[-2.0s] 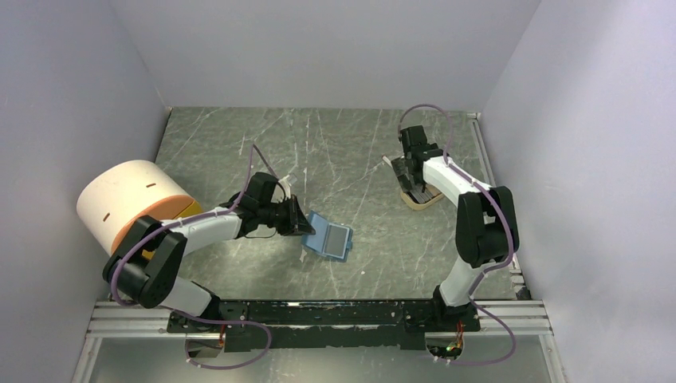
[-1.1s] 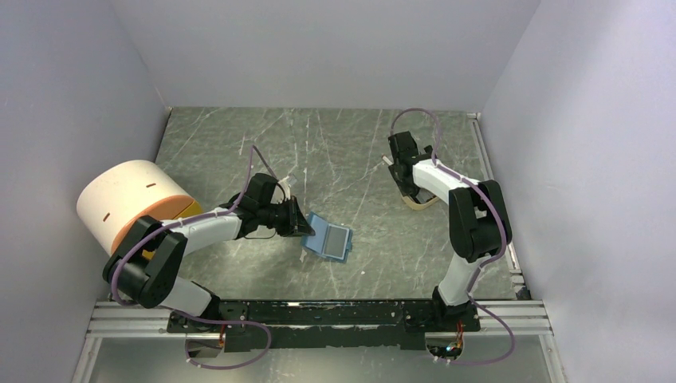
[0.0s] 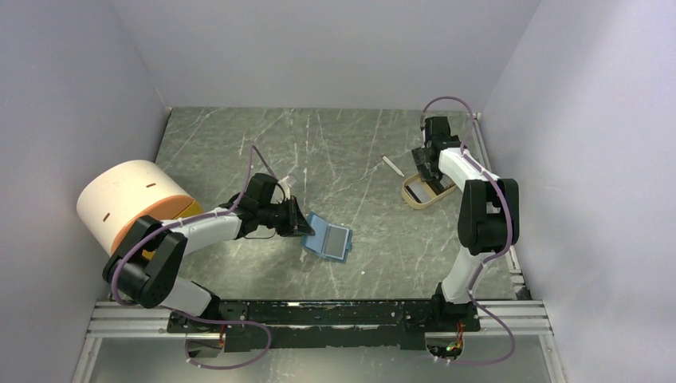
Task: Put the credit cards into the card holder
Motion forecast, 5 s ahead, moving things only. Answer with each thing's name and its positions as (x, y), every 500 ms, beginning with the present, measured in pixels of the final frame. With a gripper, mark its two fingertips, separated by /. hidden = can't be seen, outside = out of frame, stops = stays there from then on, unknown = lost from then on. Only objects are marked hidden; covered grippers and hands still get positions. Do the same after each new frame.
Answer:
black credit card: (433, 181) (433, 181) (432, 180) (432, 179) (431, 178) (420, 168) (409, 154) (378, 170) (341, 207) (334, 224) (333, 233)
robot's left gripper: (313, 232)/(313, 232) (313, 232)/(313, 232) (313, 232)/(313, 232) (313, 233)/(313, 233) (313, 233)/(314, 233) (313, 233)/(314, 233) (316, 232)/(317, 232) (316, 239)/(318, 237) (310, 244)/(313, 242) (306, 250)/(307, 249) (304, 255)/(305, 254)
robot's right gripper: (432, 177)/(459, 169) (433, 181)/(458, 172) (434, 176)/(452, 170) (435, 175)/(444, 172) (434, 173)/(434, 173) (428, 178)/(428, 177) (422, 162)/(422, 162) (381, 167)/(381, 166) (345, 205)/(346, 205) (341, 221)/(341, 221) (338, 228)/(338, 229)

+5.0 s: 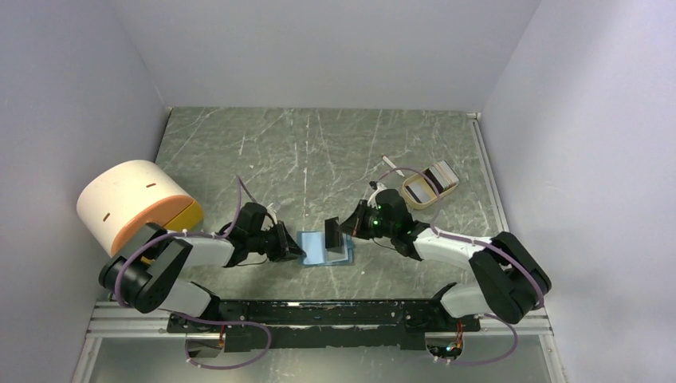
black credit card: (333, 233) (330, 239) (328, 244) (331, 246) (329, 246) (323, 247) stops
robot's right gripper: (338, 228)/(338, 228) (336, 234)/(336, 234) (336, 240)/(336, 240) (338, 242)/(338, 242) (336, 243)/(336, 243) (330, 244)/(332, 244) (326, 240)/(334, 242) (318, 242)/(326, 243) (318, 244)/(328, 246) (326, 244)/(333, 245) (325, 244)/(329, 245)

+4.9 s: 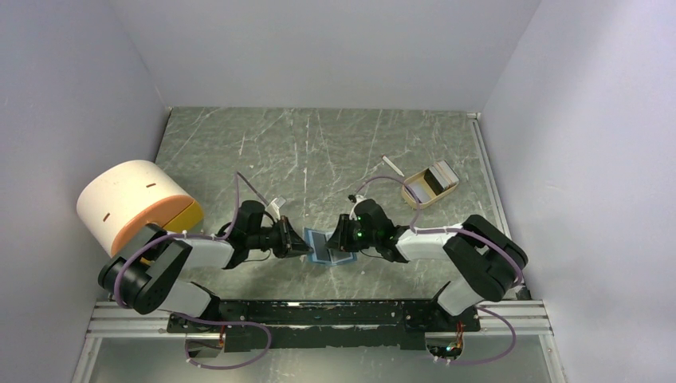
black credit card: (320, 246) (321, 246) (321, 245) (323, 241) (325, 237) (327, 234) hidden hidden hidden hidden hidden
robot's left gripper: (313, 250)/(313, 250) (315, 251)/(315, 251) (315, 249)/(316, 248) (318, 236)/(318, 236) (320, 235)/(320, 235) (322, 235)/(322, 234) (320, 236)/(321, 236) (318, 238)/(321, 237) (315, 241)/(318, 240) stops
robot's right gripper: (326, 245)/(331, 245) (325, 245)/(330, 245) (325, 245)/(330, 246) (334, 239)/(340, 239) (331, 240)/(336, 240) (332, 239)/(339, 239) (367, 205)/(384, 206) (405, 173)/(427, 172) (426, 180)/(447, 175) (434, 183)/(453, 177) (437, 182)/(449, 178)

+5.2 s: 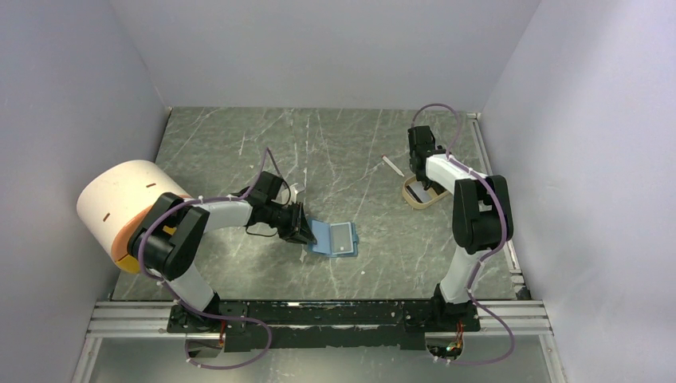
black credit card: (433, 181) (433, 181) (433, 181) (428, 180) (421, 178) hidden (369, 199) (354, 210) (339, 223) (337, 227) (335, 232)
robot's left gripper: (314, 243)/(316, 242) (314, 243)/(316, 242) (314, 243)/(316, 242) (314, 244)/(316, 243) (313, 246)/(315, 244) (312, 247)/(315, 246) (308, 247)/(311, 245) (306, 248)/(307, 247) stops
robot's right gripper: (437, 181)/(449, 177) (438, 179)/(447, 176) (439, 178)/(445, 177) (438, 179)/(442, 177) (432, 179)/(433, 179) (418, 186)/(418, 186) (383, 190)/(383, 190) (349, 217)/(350, 217) (340, 224)/(340, 224) (338, 228)/(338, 228) (336, 235)/(336, 235)

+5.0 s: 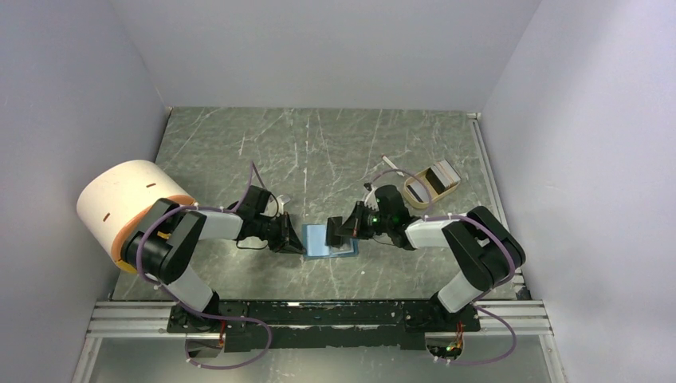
black credit card: (335, 232) (334, 238) (336, 238) (335, 238) (327, 239) (324, 239) (323, 239) (319, 240) (316, 241) (313, 239) (307, 234)
robot's left gripper: (305, 251)/(305, 251) (305, 251)/(305, 251) (305, 251)/(306, 251) (306, 251)/(306, 250) (306, 251)/(306, 250) (306, 251)/(306, 251) (306, 251)/(306, 251) (306, 251)/(306, 251) (305, 251)/(305, 251) (301, 247)/(301, 247) (293, 241)/(293, 241)
robot's right gripper: (336, 233)/(336, 233) (335, 240)/(335, 240) (333, 236)/(339, 237) (337, 234)/(344, 235) (328, 235)/(335, 236) (323, 238)/(329, 238) (323, 234)/(335, 235) (317, 236)/(328, 237) (314, 236)/(325, 237) (320, 234)/(333, 231) (341, 232)/(346, 228)

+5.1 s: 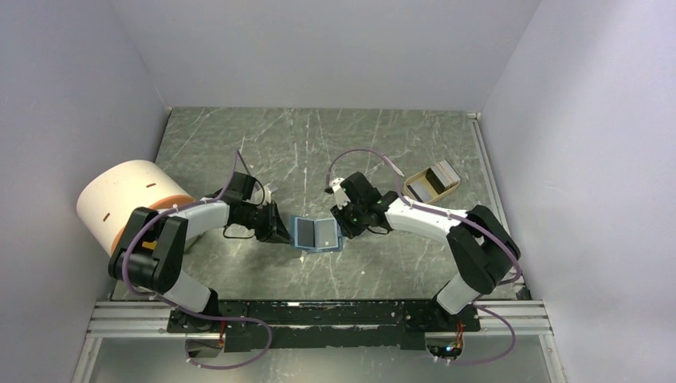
robot's left gripper: (292, 241)/(293, 241) (290, 241)/(291, 240) (291, 241)/(291, 240) (291, 240)/(291, 240) (291, 240)/(291, 240) (294, 234)/(296, 231) (298, 233)/(299, 231) (303, 238)/(304, 237) stops
robot's right gripper: (343, 234)/(348, 229) (344, 236)/(350, 228) (338, 232)/(343, 222) (338, 237)/(342, 227) (336, 238)/(340, 229) (334, 236)/(334, 235) (323, 237)/(324, 236) (322, 239)/(323, 237) (323, 244)/(327, 236) (320, 240)/(325, 231) (316, 235)/(323, 229)

